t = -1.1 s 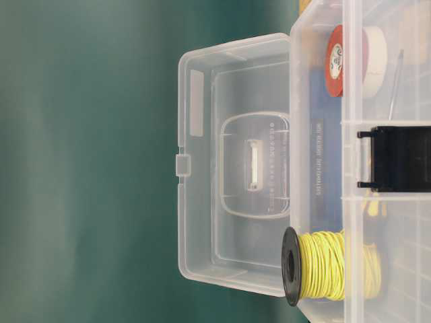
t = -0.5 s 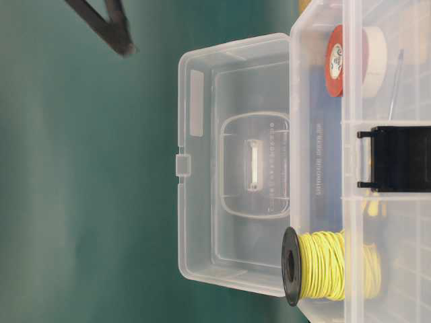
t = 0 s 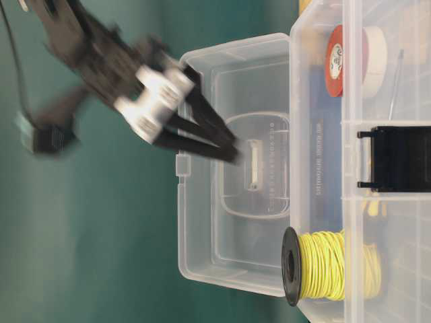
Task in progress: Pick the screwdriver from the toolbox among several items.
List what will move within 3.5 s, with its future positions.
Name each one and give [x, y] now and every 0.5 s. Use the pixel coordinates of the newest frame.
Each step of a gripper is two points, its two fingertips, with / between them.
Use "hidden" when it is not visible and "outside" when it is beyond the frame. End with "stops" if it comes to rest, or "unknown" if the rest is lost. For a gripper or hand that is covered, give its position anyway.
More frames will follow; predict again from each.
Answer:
yellow and black screwdriver: [384, 155] [379, 157] [374, 159] [291, 166] [281, 179] [422, 212] hidden hidden
black robot gripper: [239, 162]/[242, 147] [298, 174]/[298, 160] [356, 186]/[353, 173] [300, 194]/[299, 180] [289, 213]/[291, 198] [430, 255]/[430, 232] [426, 290]/[426, 257] [239, 182]/[246, 175]

